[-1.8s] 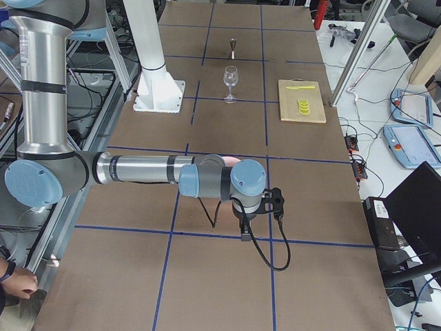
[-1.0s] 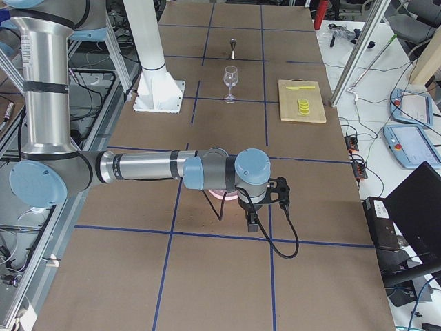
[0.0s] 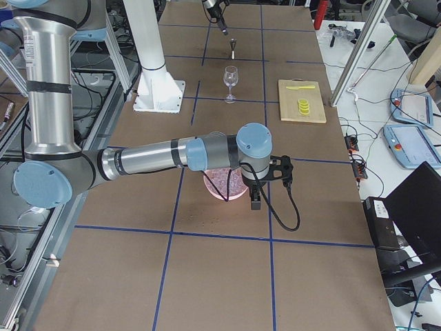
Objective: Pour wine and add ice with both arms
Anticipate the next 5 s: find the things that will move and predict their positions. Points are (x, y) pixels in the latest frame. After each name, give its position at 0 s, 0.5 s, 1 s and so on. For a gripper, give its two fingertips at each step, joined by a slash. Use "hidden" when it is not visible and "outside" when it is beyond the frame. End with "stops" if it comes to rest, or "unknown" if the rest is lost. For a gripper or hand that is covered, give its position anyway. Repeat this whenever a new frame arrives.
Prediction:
robot's left gripper: (224, 30)/(225, 36) (220, 35)/(221, 43) (226, 42)/(227, 50) (228, 45)/(230, 53) (232, 45)/(234, 52) (235, 45)/(237, 51) (235, 46)/(237, 52) (234, 47)/(236, 53) (234, 49)/(236, 53) (235, 49)/(236, 50) (237, 44)/(238, 46)
robot's right gripper: (254, 180)/(255, 204) (254, 171)/(254, 195) (255, 166)/(254, 189) stops

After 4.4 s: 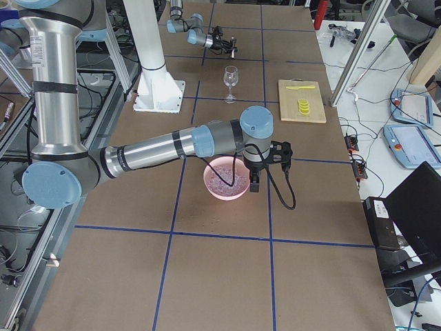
steel jigger: (233, 48) (235, 42) (236, 36) (238, 35) (240, 35) (238, 36) (236, 42) (234, 48) stops
robot's left gripper: (235, 49)/(236, 51) (237, 45)/(237, 47) (240, 38)/(240, 40) (243, 36)/(243, 38) (244, 37)/(244, 39) (243, 39)/(243, 41) (239, 48)/(238, 51) (238, 53)/(237, 56) (239, 54)/(238, 57) (240, 52)/(239, 56) (241, 51)/(239, 55)
robot's right gripper: (255, 165)/(254, 188) (256, 165)/(255, 188) (254, 162)/(254, 185) (248, 149)/(247, 169) (238, 155)/(237, 174) (234, 164)/(232, 183) stops

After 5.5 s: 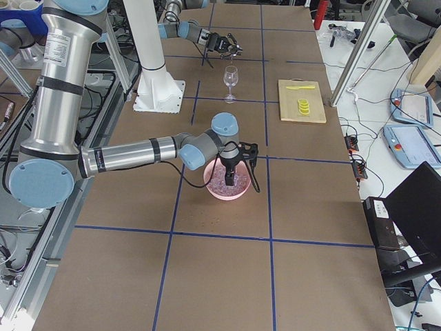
steel jigger: (234, 50) (236, 50) (236, 49) (236, 49) (236, 48) (236, 48) (236, 46) (236, 45) (236, 44) (235, 36) (235, 30)
robot's left gripper: (242, 51)/(240, 55) (242, 51)/(241, 55) (242, 50)/(241, 54) (242, 49)/(241, 52) (241, 48)/(240, 52) (241, 49)/(240, 52) (241, 48)/(240, 52) (240, 47)/(239, 51) (240, 44)/(239, 48) (240, 36)/(239, 40) (240, 28)/(239, 32)

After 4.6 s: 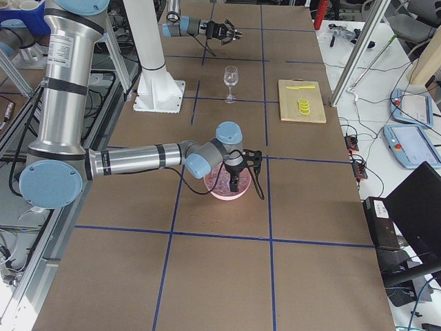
steel jigger: (235, 34) (235, 29) (235, 28) (235, 28) (235, 29) (234, 30) (232, 32) (230, 33) (224, 37) stops
clear ice cube: (227, 188) (227, 188) (227, 188) (227, 187) (227, 185) (227, 176) (227, 167) (227, 158) stops
robot's left gripper: (240, 34)/(239, 38) (240, 28)/(239, 32) (240, 28)/(239, 32) (240, 28)/(239, 32) (240, 28)/(239, 32) (240, 29)/(239, 32) (239, 25)/(238, 29) (235, 34)/(234, 36) (227, 41)/(226, 43) (224, 44)/(223, 45) (226, 45)/(225, 46)
robot's right gripper: (238, 171)/(236, 190) (235, 171)/(233, 188) (232, 173)/(229, 189) (230, 178)/(229, 187) (230, 180)/(229, 185) (229, 173)/(228, 178) (230, 163)/(229, 168) (230, 154)/(230, 159) stops

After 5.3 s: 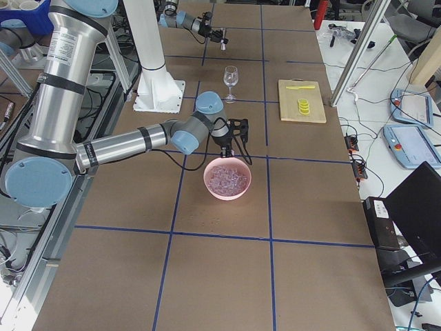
clear ice cube: (227, 156) (227, 152) (227, 149) (227, 145) (228, 141) (229, 138) (233, 119) (235, 103) (234, 93) (233, 83) (231, 78)
robot's left gripper: (227, 42)/(226, 43) (228, 40)/(228, 42) (228, 44)/(227, 46) (228, 48)/(227, 50) (228, 49)/(228, 50) stops
robot's right gripper: (230, 151)/(230, 156) (230, 143)/(230, 148) (231, 139)/(230, 144) (231, 138)/(231, 143) (231, 138)/(231, 144) (233, 131)/(233, 136) (239, 108)/(239, 113) (241, 90)/(241, 95) (238, 78)/(238, 83) (236, 71)/(236, 76) (233, 67)/(234, 72)

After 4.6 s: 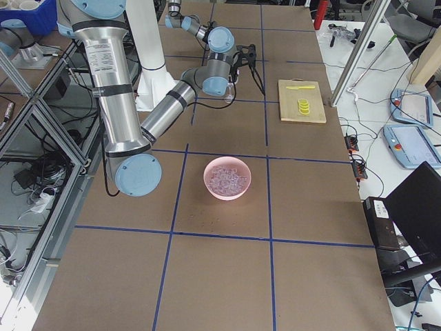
clear ice cube: (233, 81) (231, 78) (230, 74) (228, 70) (227, 65) (226, 66) (226, 68) (226, 69) (227, 68) (229, 73) (230, 78)
robot's left gripper: (228, 50)/(227, 52) (228, 48)/(226, 54) (226, 47)/(223, 54) (220, 45)/(217, 52) (212, 43)/(208, 50) (205, 35)/(200, 41) (201, 29)/(196, 36) (201, 28)/(196, 35) (201, 27)/(197, 35) (202, 27)/(198, 34) (219, 19)/(213, 26)
robot's right gripper: (235, 70)/(235, 75) (233, 66)/(233, 72) (232, 64)/(232, 69) (233, 60)/(233, 65) (230, 55)/(230, 60) (222, 59)/(222, 63) (224, 61)/(225, 65) (228, 64)/(228, 68) (230, 62)/(230, 67) (230, 56)/(230, 69) (236, 56)/(236, 72)

